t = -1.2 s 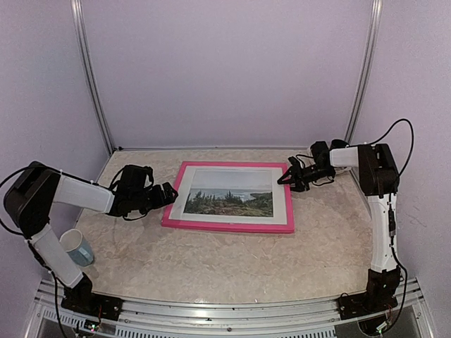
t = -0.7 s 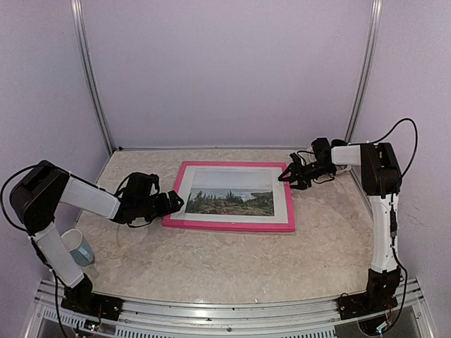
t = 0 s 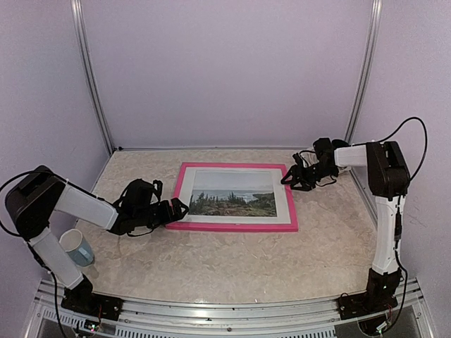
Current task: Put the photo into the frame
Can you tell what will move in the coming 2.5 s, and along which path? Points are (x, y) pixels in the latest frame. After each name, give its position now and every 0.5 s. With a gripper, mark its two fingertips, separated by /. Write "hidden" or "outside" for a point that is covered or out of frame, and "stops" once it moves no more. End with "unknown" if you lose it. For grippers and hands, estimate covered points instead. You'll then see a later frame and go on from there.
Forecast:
robot's left gripper: (168, 217)/(188, 209) (164, 225)/(184, 218) (162, 219)/(184, 212) (135, 180)/(159, 172) (115, 173)/(139, 165) (84, 169)/(106, 160)
robot's right gripper: (282, 183)/(290, 188) (280, 197)/(290, 201) (281, 200)/(298, 205) (297, 183)/(317, 184) (323, 171)/(345, 169) (340, 168)/(361, 167)

